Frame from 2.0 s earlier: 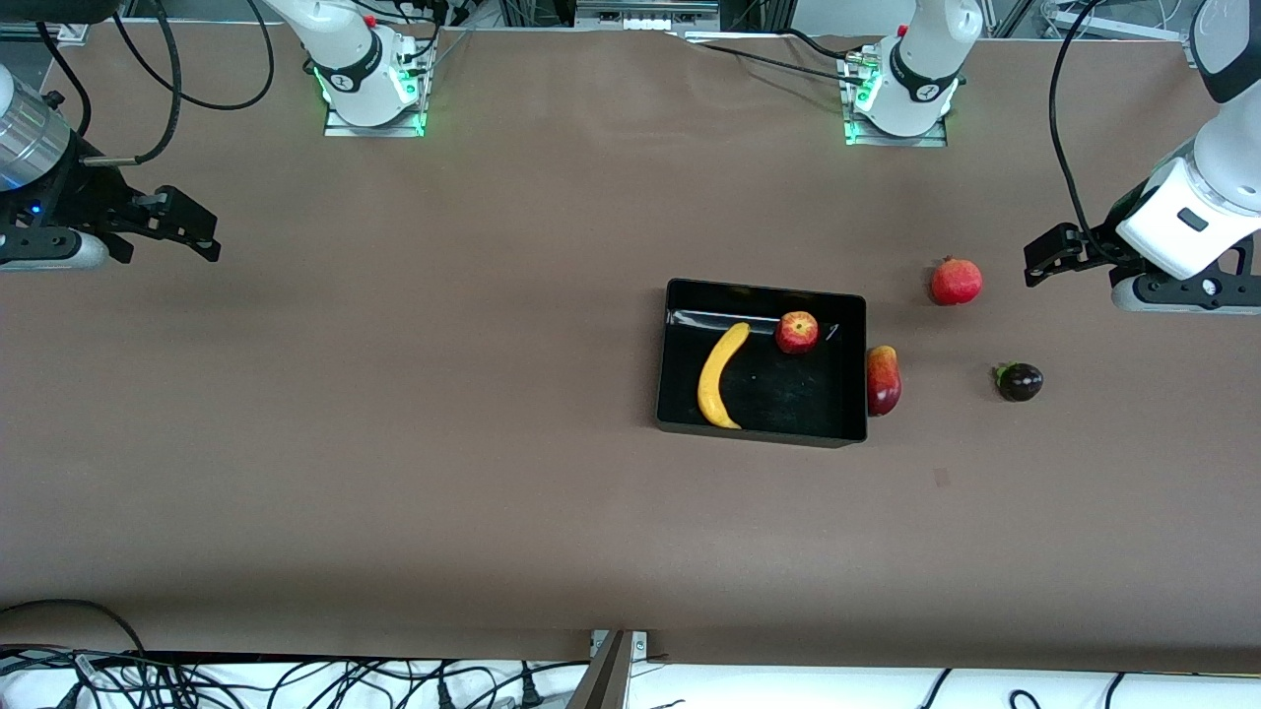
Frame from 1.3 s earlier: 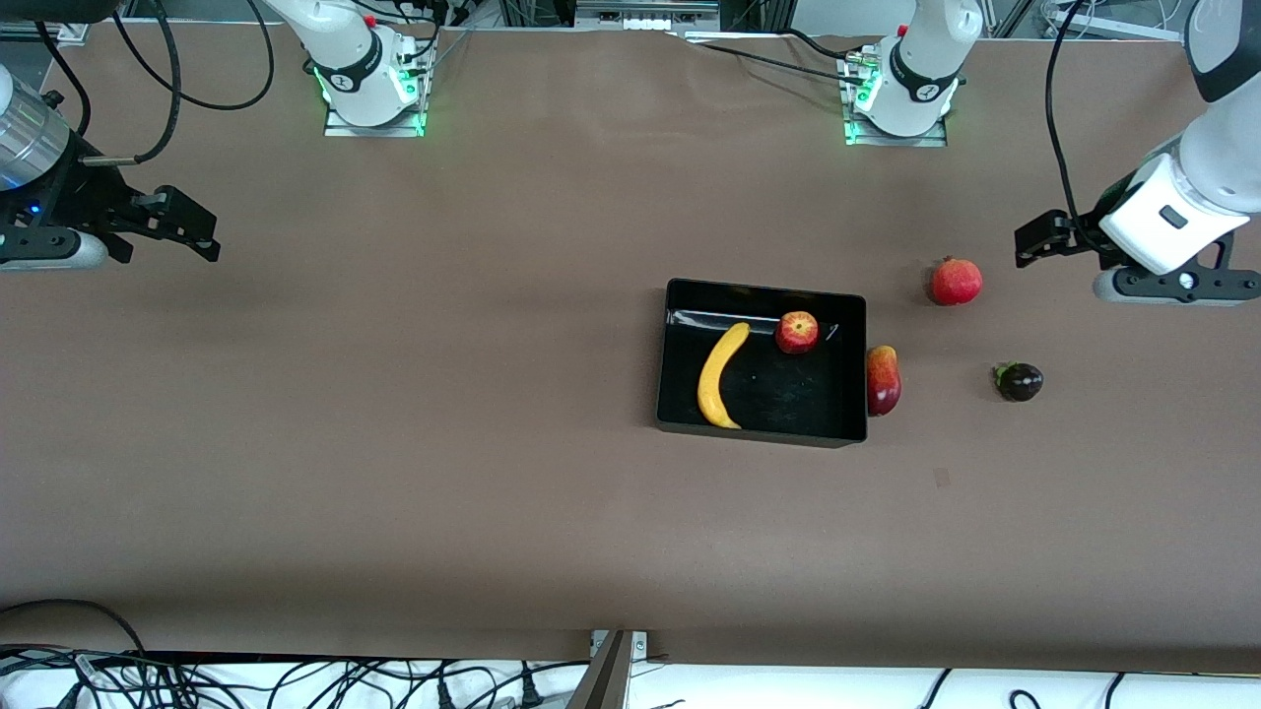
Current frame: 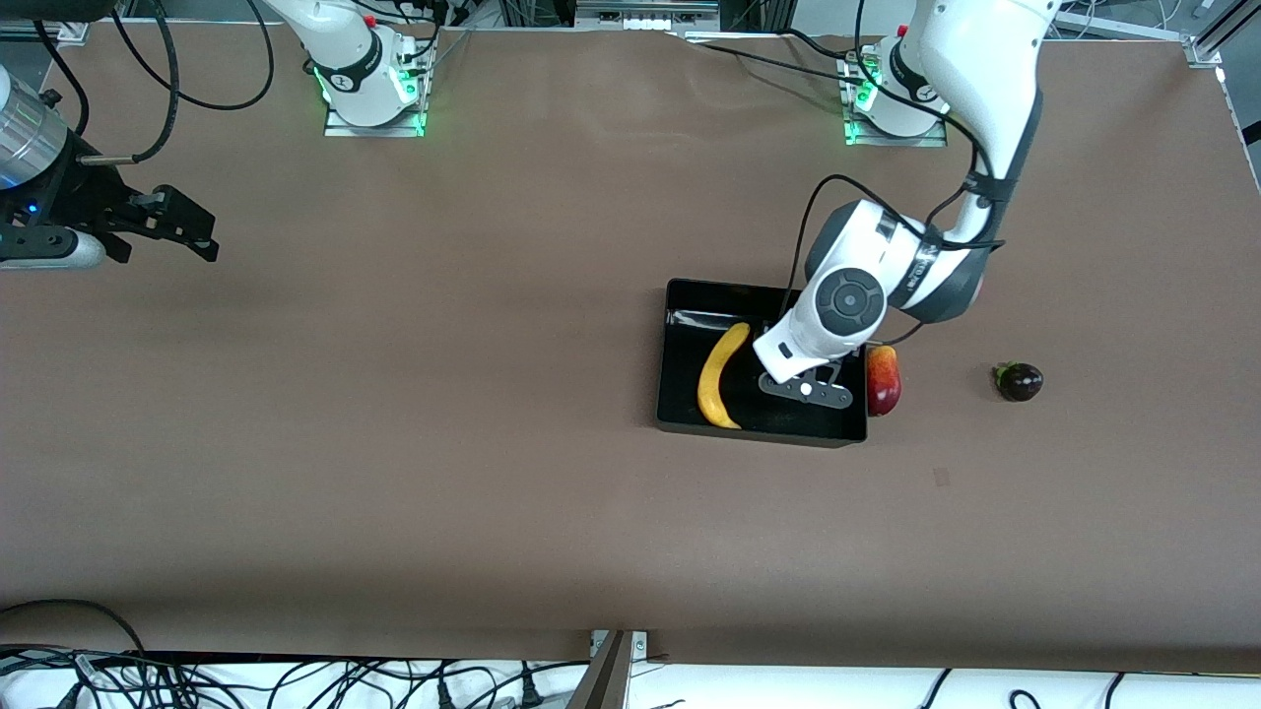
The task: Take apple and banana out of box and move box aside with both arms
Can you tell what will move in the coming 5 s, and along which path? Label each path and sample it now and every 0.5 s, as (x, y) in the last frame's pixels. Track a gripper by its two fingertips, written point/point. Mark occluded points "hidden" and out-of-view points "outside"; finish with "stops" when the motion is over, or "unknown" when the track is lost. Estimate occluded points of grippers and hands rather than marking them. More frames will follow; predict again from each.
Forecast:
yellow banana: (719, 376) (719, 376) (719, 376) (719, 376) (719, 376) (719, 376) (719, 376) (719, 376) (719, 376) (723, 376) (750, 382)
robot's left gripper: (772, 343)/(826, 354) (772, 334)/(822, 343) (780, 337)/(815, 342) (854, 341)/(895, 344) (909, 339)/(946, 346) (909, 334)/(950, 345) (886, 345)/(943, 362) (759, 349)/(815, 364) (703, 358)/(753, 370) (702, 361)/(740, 370) (716, 373)/(734, 377)

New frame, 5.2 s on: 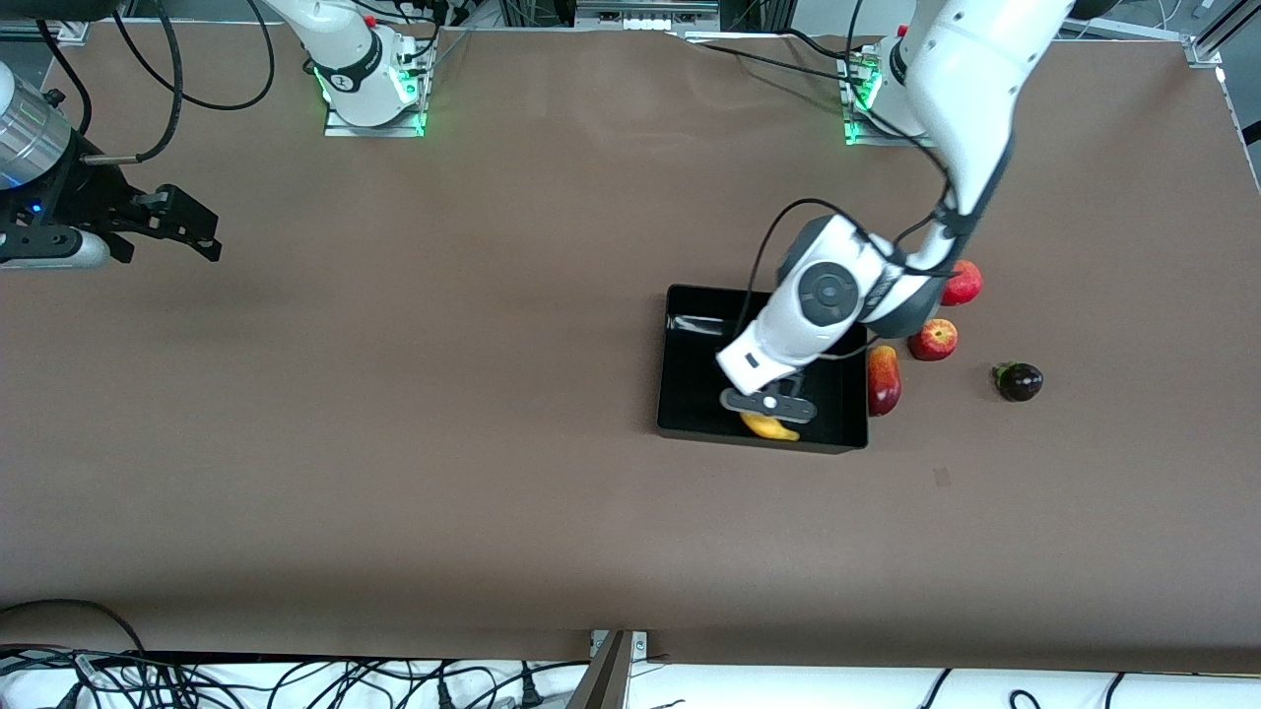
yellow banana: (761, 384) (855, 388) (975, 426) (957, 447) stops
black plastic box: (763, 368) (763, 370) (763, 370) (763, 370) (763, 370) (763, 370) (763, 370) (759, 372) (727, 379) (625, 397) (496, 415)
robot's left gripper: (733, 378)/(752, 381) (826, 377)/(847, 380) (960, 406)/(978, 416) (942, 424)/(961, 436) (935, 420)/(982, 450) (976, 368)/(1039, 388) (1014, 327)/(1092, 330) (1024, 292)/(1104, 290) (1017, 285)/(1094, 284) stops
robot's right gripper: (134, 255)/(213, 254) (135, 255)/(214, 254) (143, 261)/(223, 258) (218, 251)/(293, 239) (392, 284)/(458, 279) (553, 304)/(611, 308) (632, 328)/(684, 334) (652, 343)/(666, 345) (635, 350)/(637, 350) (514, 375)/(517, 375) (374, 404)/(377, 403)

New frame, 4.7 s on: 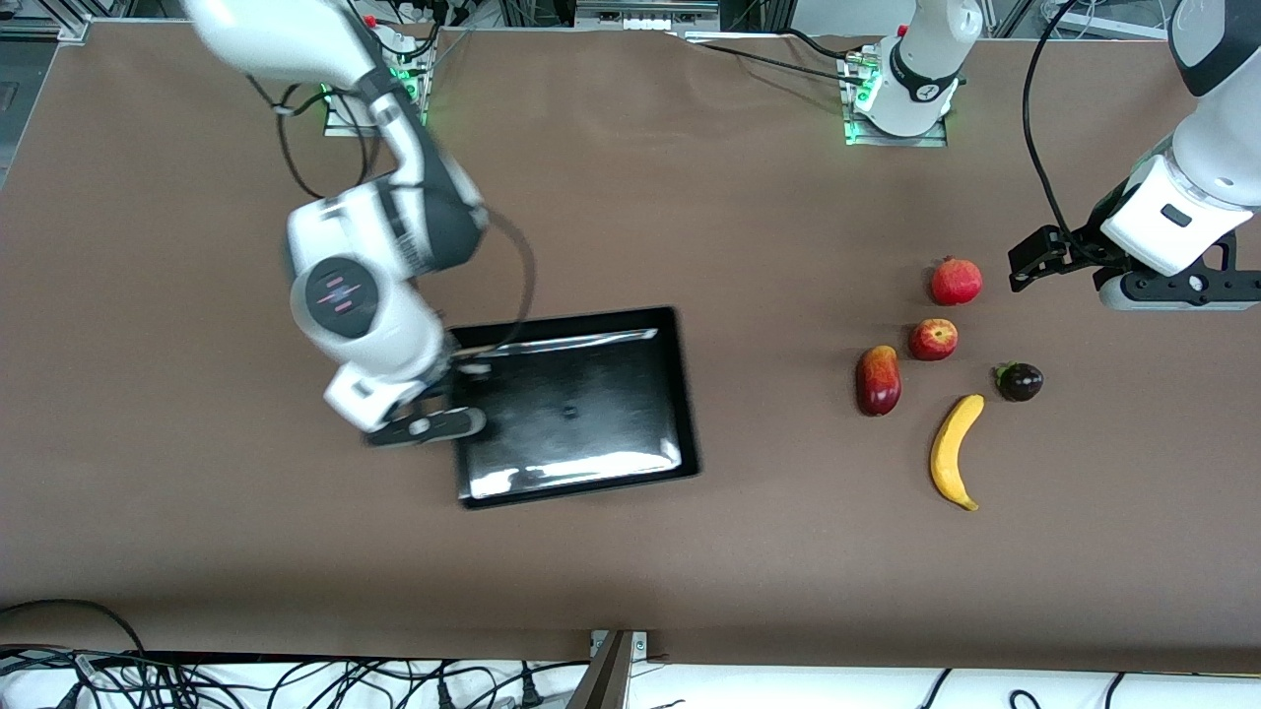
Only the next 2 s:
black plastic box: (571, 406) (455, 418) (416, 395) (394, 388) (394, 388)
robot's right gripper: (457, 392)/(460, 391) (345, 400)/(348, 399) (318, 383)/(321, 383) (295, 379)/(301, 379) (254, 384)/(302, 378)

